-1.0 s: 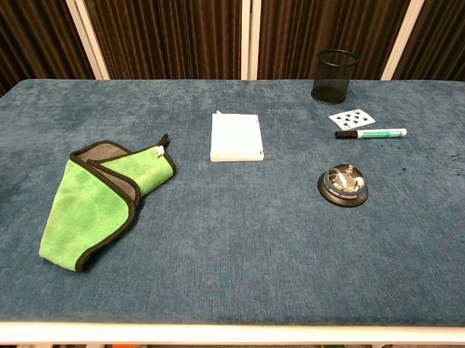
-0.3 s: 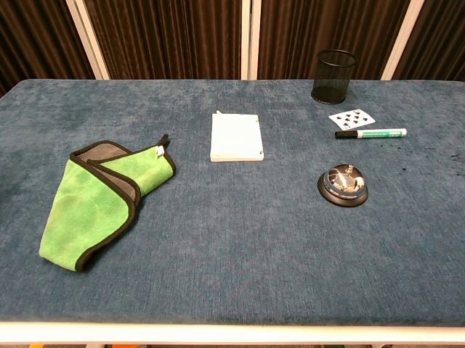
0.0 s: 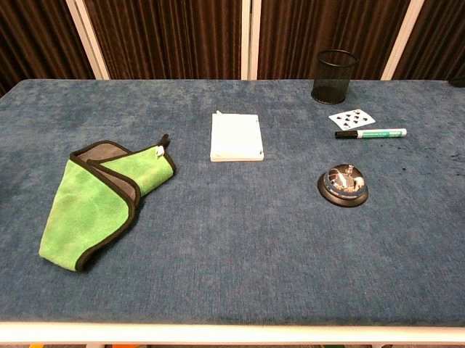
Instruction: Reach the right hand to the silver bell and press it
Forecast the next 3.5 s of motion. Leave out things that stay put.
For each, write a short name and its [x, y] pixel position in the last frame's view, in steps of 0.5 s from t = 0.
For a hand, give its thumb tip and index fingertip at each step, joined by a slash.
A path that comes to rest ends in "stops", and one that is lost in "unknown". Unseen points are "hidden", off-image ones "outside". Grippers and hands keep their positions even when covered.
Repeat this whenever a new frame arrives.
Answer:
silver and black robot hand: [464, 91]/[450, 83] [426, 152]/[393, 154] [403, 184]/[363, 159] [391, 188]/[350, 162] [390, 190]/[350, 163] [391, 184]/[350, 157] [392, 180]/[351, 153] [398, 186]/[357, 159]

